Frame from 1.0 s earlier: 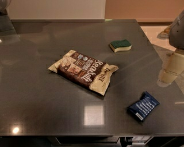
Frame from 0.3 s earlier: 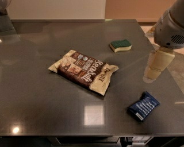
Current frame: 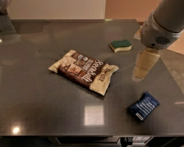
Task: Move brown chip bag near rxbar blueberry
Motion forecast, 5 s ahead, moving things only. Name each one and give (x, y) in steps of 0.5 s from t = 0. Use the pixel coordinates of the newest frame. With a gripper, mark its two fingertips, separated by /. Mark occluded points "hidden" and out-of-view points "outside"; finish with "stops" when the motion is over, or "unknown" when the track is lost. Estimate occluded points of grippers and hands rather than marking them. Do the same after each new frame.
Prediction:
brown chip bag: (85, 71) (85, 71) (85, 71) (85, 71) (85, 71) (85, 71) (85, 72) (87, 74) (93, 75) (107, 77) (114, 81)
robot gripper: (136, 80)/(135, 36) (122, 79)/(122, 40) (108, 79)/(110, 44) (101, 81)/(104, 48) (97, 83)/(101, 52) (98, 84)/(101, 54) (101, 80)/(103, 64) (105, 75)/(106, 72) (110, 73)/(111, 70) (124, 73)/(125, 70) (132, 76)/(132, 70)

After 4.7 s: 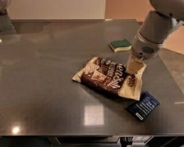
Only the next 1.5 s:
brown chip bag: (112, 78) (116, 83) (120, 88) (122, 91)
robot gripper: (129, 73)/(130, 71) (133, 77)/(133, 70) (137, 80)/(136, 70) (140, 83)/(139, 69)

